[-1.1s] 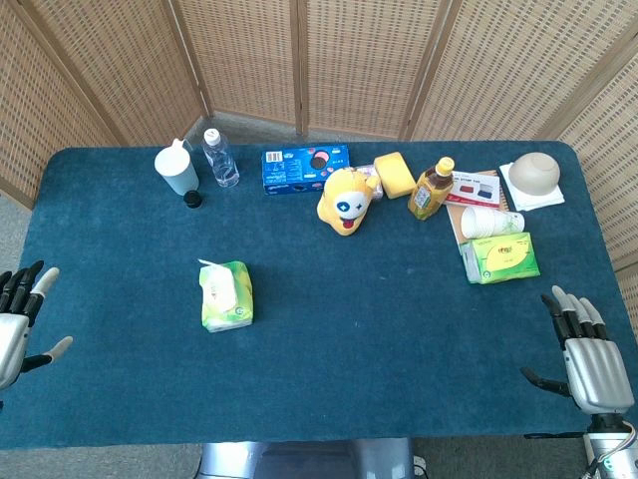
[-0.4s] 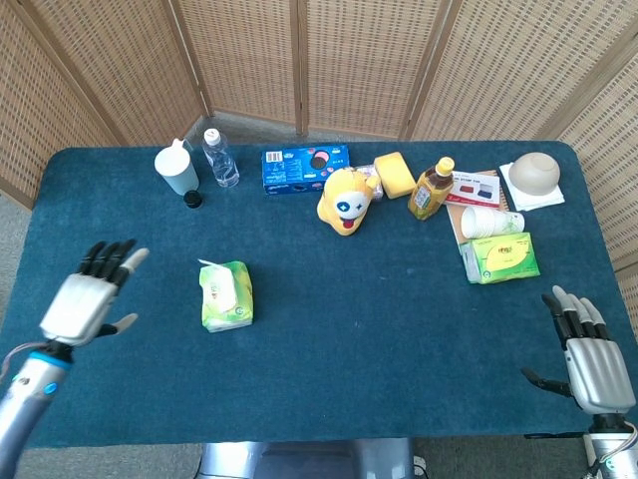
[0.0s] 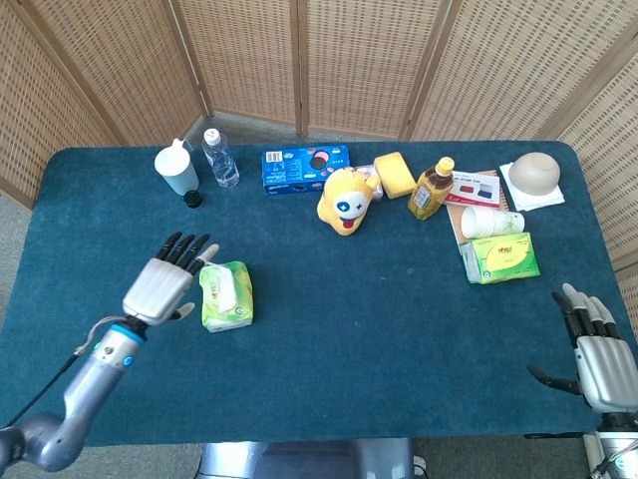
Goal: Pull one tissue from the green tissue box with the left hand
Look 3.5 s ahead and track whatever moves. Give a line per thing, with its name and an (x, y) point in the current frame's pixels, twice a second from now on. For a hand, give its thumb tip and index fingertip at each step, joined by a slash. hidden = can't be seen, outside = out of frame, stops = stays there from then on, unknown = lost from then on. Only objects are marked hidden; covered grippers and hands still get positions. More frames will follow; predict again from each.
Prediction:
white tissue: (221, 286) (223, 288) (229, 293) (226, 302) (226, 340) (226, 369) (214, 369) (205, 372)
left hand: (192, 305)/(216, 246) (231, 295)/(253, 252) (229, 291)/(239, 275) (213, 300)/(225, 282) (220, 332)/(233, 315) (228, 354)/(248, 332) (181, 324)/(205, 281) (125, 289)/(134, 242)

